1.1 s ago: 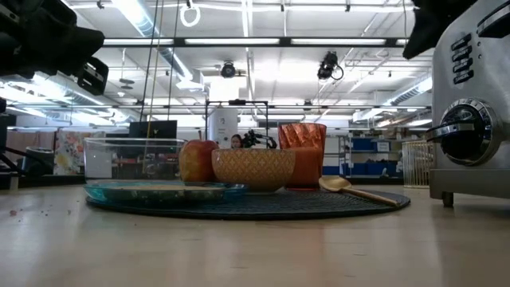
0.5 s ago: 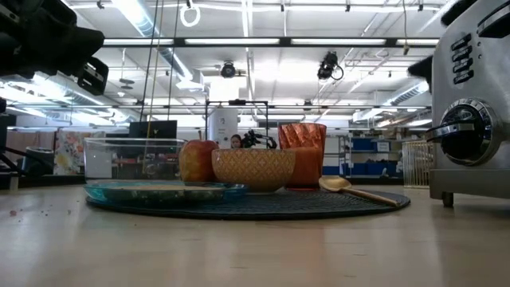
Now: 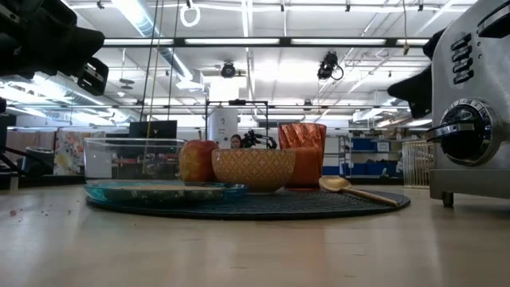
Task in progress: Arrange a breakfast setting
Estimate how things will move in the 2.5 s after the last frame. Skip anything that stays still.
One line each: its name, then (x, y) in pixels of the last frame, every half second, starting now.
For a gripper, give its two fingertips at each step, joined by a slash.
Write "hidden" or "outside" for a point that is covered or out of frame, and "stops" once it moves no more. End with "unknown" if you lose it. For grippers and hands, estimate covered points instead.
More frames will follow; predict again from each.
robot's left gripper: (104, 42)/(101, 39) (104, 41)/(101, 38) (104, 41)/(101, 38) (111, 46)/(108, 43) (117, 48)/(114, 45) (117, 48)/(114, 45)
robot's right gripper: (387, 92)/(387, 92) (376, 67)/(376, 68) (391, 45)/(390, 46) stops

